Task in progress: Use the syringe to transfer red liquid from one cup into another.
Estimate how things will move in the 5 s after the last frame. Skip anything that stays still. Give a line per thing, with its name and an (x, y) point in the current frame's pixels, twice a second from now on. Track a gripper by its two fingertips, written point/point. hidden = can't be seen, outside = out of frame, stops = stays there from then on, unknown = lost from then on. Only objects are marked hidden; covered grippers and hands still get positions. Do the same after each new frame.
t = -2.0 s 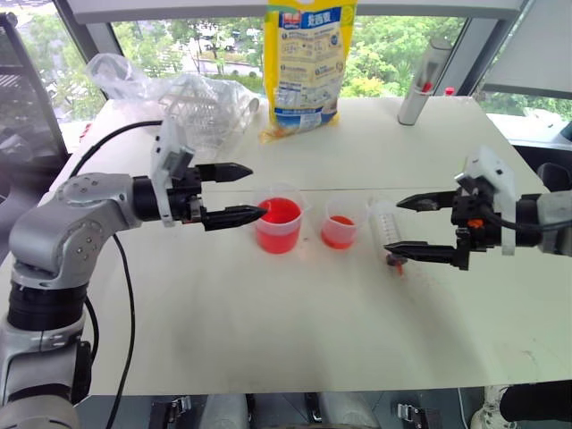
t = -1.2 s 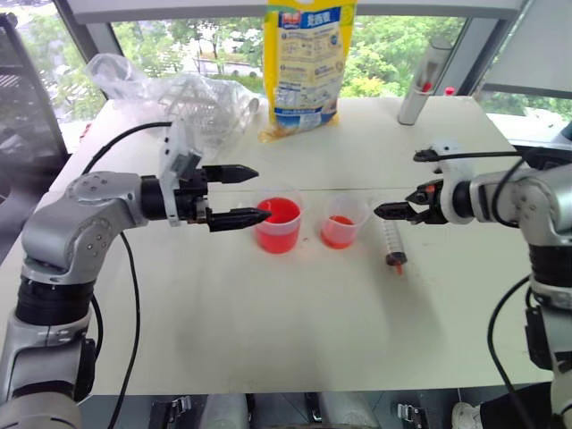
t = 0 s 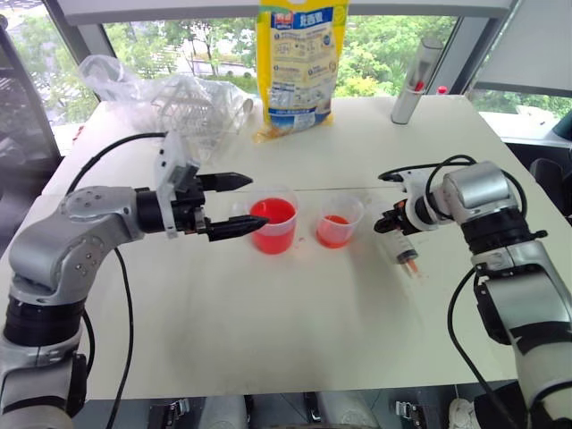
clear plastic syringe: (394, 232) (353, 172) (301, 97) (291, 127) (281, 157) (273, 181) (273, 182) (273, 178) (274, 175) stops
left gripper: (253, 181)/(269, 220) (248, 159)/(265, 199) (241, 134)/(259, 174) (250, 131)/(267, 169) (258, 128)/(276, 165) (266, 127)/(283, 159) (274, 138)/(278, 144) (276, 133)/(279, 139) (276, 127)/(280, 133) (277, 122)/(281, 128) (277, 120)/(281, 126)
right gripper: (379, 223)/(374, 228) (346, 163)/(331, 174) (304, 88)/(276, 107) (296, 118)/(269, 136) (287, 148)/(262, 164) (281, 173)/(256, 187) (281, 173)/(256, 188) (282, 172)/(258, 187) stops

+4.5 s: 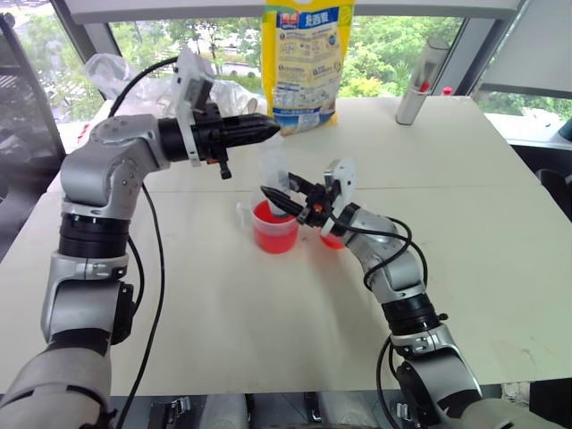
clear plastic syringe: (274, 172) (275, 171) (265, 188) (276, 159) (307, 111) (367, 131) (356, 154) (355, 154) (355, 155) stops
left gripper: (277, 122)/(281, 128) (277, 120)/(281, 126) (255, 76)/(275, 117) (237, 72)/(264, 110) (232, 103)/(258, 136) (294, 79)/(317, 116) (349, 59)/(371, 97) (361, 74)/(376, 102) (367, 89)/(375, 103) (371, 100)/(374, 106) (370, 105)/(374, 110)
right gripper: (285, 172)/(261, 187) (285, 173)/(261, 188) (277, 185)/(253, 202) (287, 162)/(261, 177) (314, 119)/(286, 134) (372, 129)/(346, 141) (362, 153)/(335, 163) stops

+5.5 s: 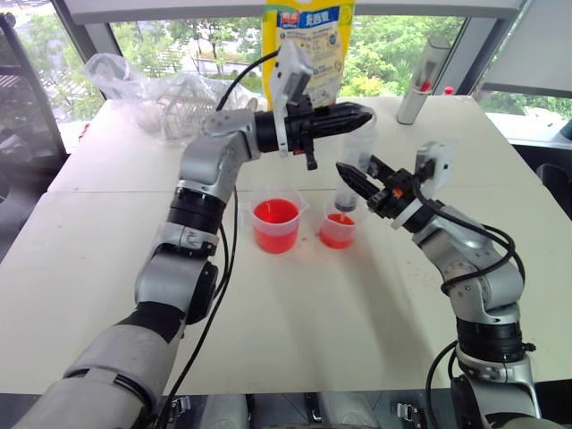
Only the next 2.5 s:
clear plastic syringe: (355, 163) (356, 154) (365, 134) (380, 167) (393, 208) (400, 233)
left gripper: (369, 110)/(373, 115) (339, 77)/(361, 109) (270, 117)/(293, 147) (269, 129)/(293, 161) (270, 138)/(294, 172) (271, 145)/(295, 179)
right gripper: (363, 152)/(336, 163) (363, 144)/(336, 156) (371, 127)/(343, 139) (379, 153)/(358, 163) (381, 196)/(369, 202) (380, 224)/(371, 223)

